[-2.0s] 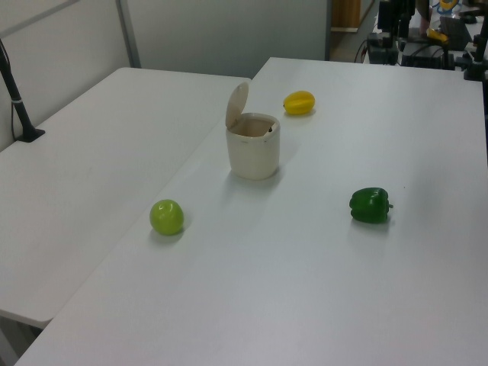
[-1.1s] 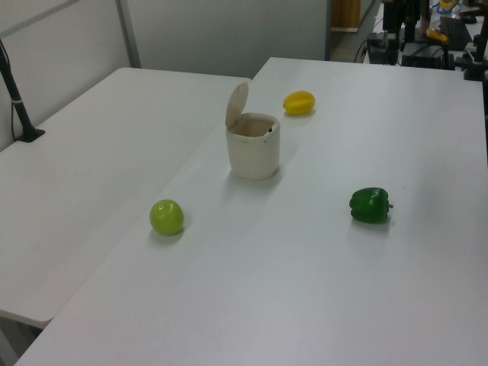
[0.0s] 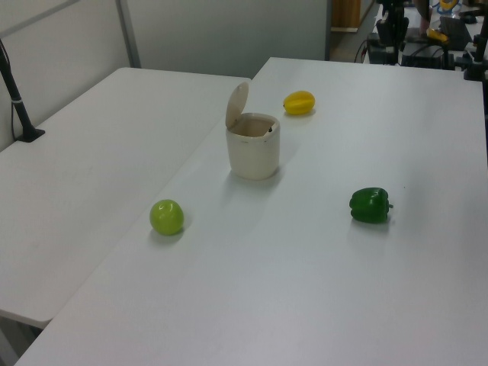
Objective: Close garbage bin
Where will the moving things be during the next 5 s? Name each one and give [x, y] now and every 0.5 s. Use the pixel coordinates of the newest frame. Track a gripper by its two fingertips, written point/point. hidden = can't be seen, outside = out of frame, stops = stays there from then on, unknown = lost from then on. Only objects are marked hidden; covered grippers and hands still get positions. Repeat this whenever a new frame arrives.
gripper: [390, 64]/[390, 64] [343, 51]/[343, 51] [310, 42]/[309, 42] [286, 30]/[286, 30] [260, 37]/[260, 37] [250, 54]/[250, 54] [243, 60]/[243, 60] [234, 65]/[234, 65] [233, 73]/[233, 73] [233, 73]/[233, 74] [236, 84]/[236, 84]

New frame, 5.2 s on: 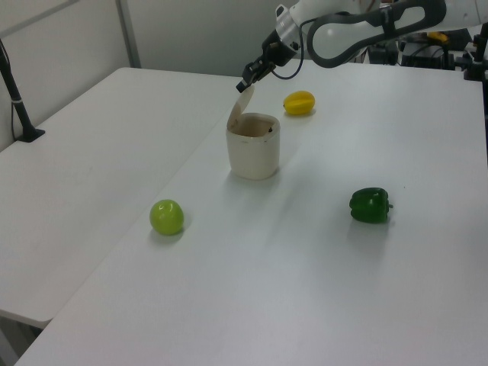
white garbage bin lid: [241, 106] [246, 111] [250, 119] [252, 124] stops
gripper: [240, 90]/[240, 90] [251, 98]/[251, 98] [261, 112]/[260, 112] [267, 123]/[267, 123] [267, 125]/[267, 125] [267, 125]/[267, 125] [271, 111]/[271, 111] [308, 87]/[308, 87] [350, 66]/[349, 66] [376, 51]/[369, 53] [387, 47]/[373, 52]

